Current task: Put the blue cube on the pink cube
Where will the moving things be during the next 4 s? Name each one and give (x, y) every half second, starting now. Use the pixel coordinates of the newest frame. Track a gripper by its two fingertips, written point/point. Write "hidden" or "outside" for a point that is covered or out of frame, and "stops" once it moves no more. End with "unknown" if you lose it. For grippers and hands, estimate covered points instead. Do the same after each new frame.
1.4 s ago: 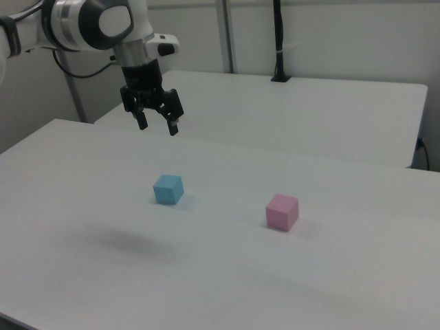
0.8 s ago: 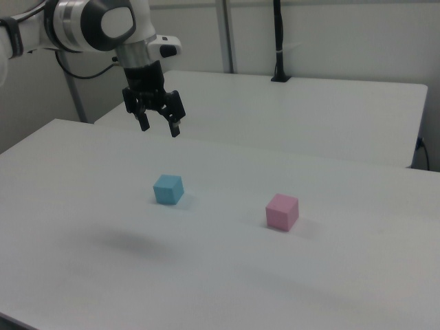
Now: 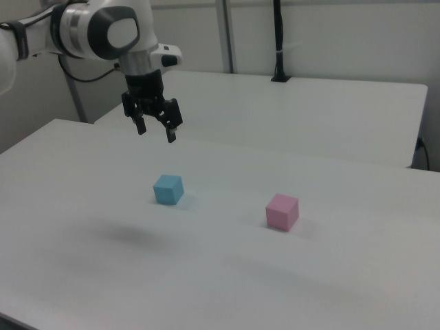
blue cube: (168, 190) (168, 190) (168, 190) (170, 188) (193, 186) (248, 184) (278, 188) (282, 191) (282, 191)
gripper: (172, 141)/(145, 134) (171, 161)/(146, 155) (179, 182)/(154, 180) (180, 188)/(157, 186) (198, 178)/(182, 176) (266, 181)/(247, 178) (293, 192)/(273, 190) (295, 189)/(264, 186) (258, 157)/(227, 153)

